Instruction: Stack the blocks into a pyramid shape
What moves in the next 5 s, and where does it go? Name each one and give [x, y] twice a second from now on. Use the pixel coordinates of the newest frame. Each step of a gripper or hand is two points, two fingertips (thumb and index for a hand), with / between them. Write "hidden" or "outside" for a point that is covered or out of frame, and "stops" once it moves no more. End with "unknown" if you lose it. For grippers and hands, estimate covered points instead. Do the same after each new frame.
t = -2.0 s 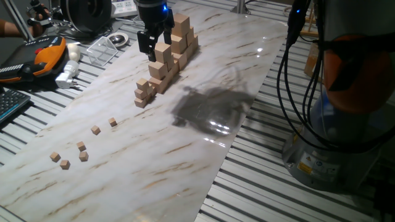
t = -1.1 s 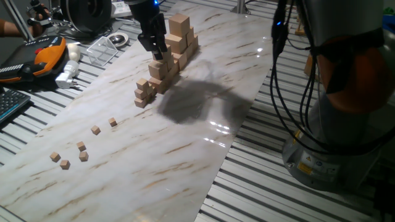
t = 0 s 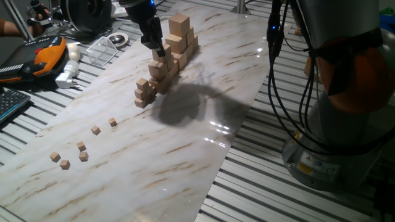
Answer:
human hand: [37, 22]/[45, 26] [37, 22]/[45, 26] [37, 22]/[45, 26] [37, 22]/[45, 26] [37, 22]/[45, 26] [37, 22]/[45, 26] [37, 22]/[45, 26] [37, 22]/[45, 26] [37, 22]/[45, 26] [36, 20]/[44, 24] [27, 6]/[35, 9]

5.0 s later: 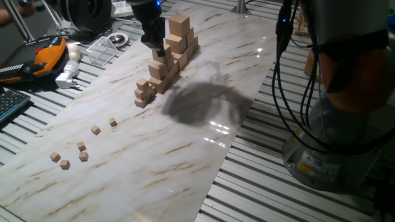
gripper: [162, 55]/[162, 55] [162, 55]/[162, 55] [154, 58]/[154, 58] [140, 78]/[140, 78] [132, 93]/[132, 93] [129, 96]/[129, 96] [129, 96]/[129, 96] [108, 104]/[108, 104] [95, 122]/[95, 122] [90, 129]/[90, 129] [89, 133]/[89, 133]

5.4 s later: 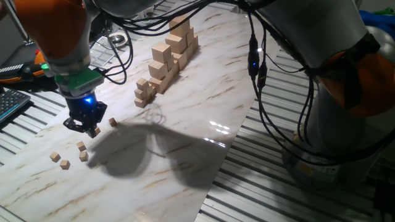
small wooden cube: [81, 146] [81, 146] [81, 146] [81, 146] [81, 146] [81, 146] [86, 142] [94, 136] stops
gripper: [92, 134]/[92, 134] [93, 135]/[93, 135] [93, 135]/[93, 135] [81, 142]/[81, 142] [68, 151]/[68, 151] [68, 150]/[68, 150] [78, 145]/[78, 145] [85, 136]/[85, 136] [85, 135]/[85, 135] [84, 129]/[84, 129] [92, 127]/[92, 127]

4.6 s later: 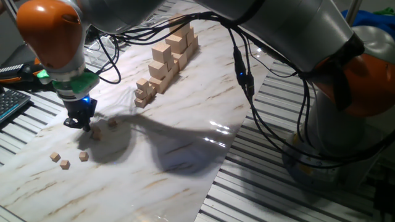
small wooden cube: [96, 136] [96, 137] [96, 137] [96, 137] [97, 136] [99, 136] [100, 135] [102, 134] [102, 133] [104, 129] [105, 127]
small wooden cube: [96, 130] [102, 131] [103, 132] [103, 132] [104, 132] [104, 131] [105, 131] [106, 129] [106, 128] [108, 125] [109, 124]
gripper: [85, 129]/[85, 129] [94, 127]/[94, 127] [87, 130]/[87, 130] [79, 137]/[79, 137] [88, 138]/[88, 138] [92, 134]/[92, 134] [90, 140]/[90, 140] [92, 140]/[92, 140] [96, 136]/[96, 136] [97, 132]/[97, 132] [98, 129]/[98, 129]

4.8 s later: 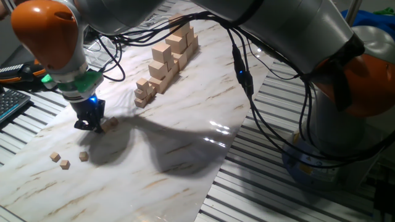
gripper: [97, 130]/[97, 130] [96, 130]/[96, 130] [87, 135]/[87, 135] [76, 146]/[78, 144] [76, 153]/[84, 147] [75, 155]/[82, 149] [74, 156]/[81, 148] [74, 157]/[80, 149] [75, 158]/[80, 150] [76, 157]/[81, 150] [80, 158]/[86, 150]

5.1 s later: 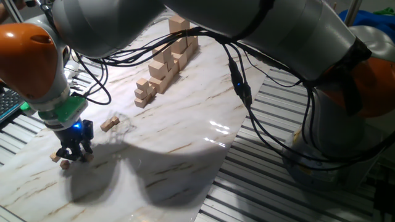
small wooden cube: [88, 157] [88, 157] [89, 145] [97, 132] [103, 123] [105, 121] stops
gripper: [81, 159]/[87, 151] [82, 157]/[87, 152] [83, 146]/[88, 141] [93, 131]/[97, 127] [97, 123]/[102, 119] [100, 122]/[104, 118] stops

